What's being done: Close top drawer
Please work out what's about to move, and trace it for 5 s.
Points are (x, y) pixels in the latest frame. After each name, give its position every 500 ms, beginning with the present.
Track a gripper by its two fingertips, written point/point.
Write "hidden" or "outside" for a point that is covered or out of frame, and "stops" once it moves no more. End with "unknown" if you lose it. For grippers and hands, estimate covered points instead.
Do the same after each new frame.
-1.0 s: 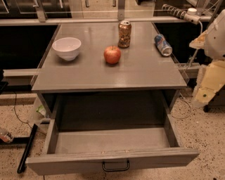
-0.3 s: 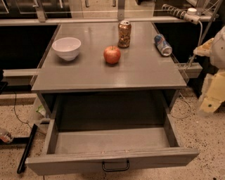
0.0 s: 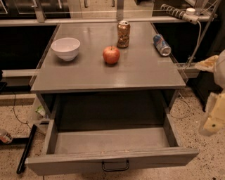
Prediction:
gray drawer with black handle: (112, 133) (112, 133) (112, 133) (112, 133) (112, 133) (112, 133) (112, 130) (112, 127) (112, 126) (112, 123) (112, 113)
white robot gripper with cream fingers: (195, 66)/(203, 133) (189, 105)/(193, 150) (180, 144)/(180, 155) (177, 149)/(177, 156) (174, 154)/(174, 157) (166, 161)/(166, 165) (160, 161)/(161, 165) (158, 160)/(159, 164) (157, 160)/(159, 164) (158, 149)/(160, 176) (156, 133)/(156, 175)

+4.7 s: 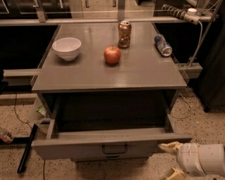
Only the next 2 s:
gray drawer with black handle: (112, 121) (111, 109) (111, 103) (111, 100) (110, 97)
white robot gripper with cream fingers: (159, 146)/(161, 179) (155, 127)/(153, 172) (154, 118)/(151, 165) (156, 115)/(151, 157) (157, 111)/(151, 150)

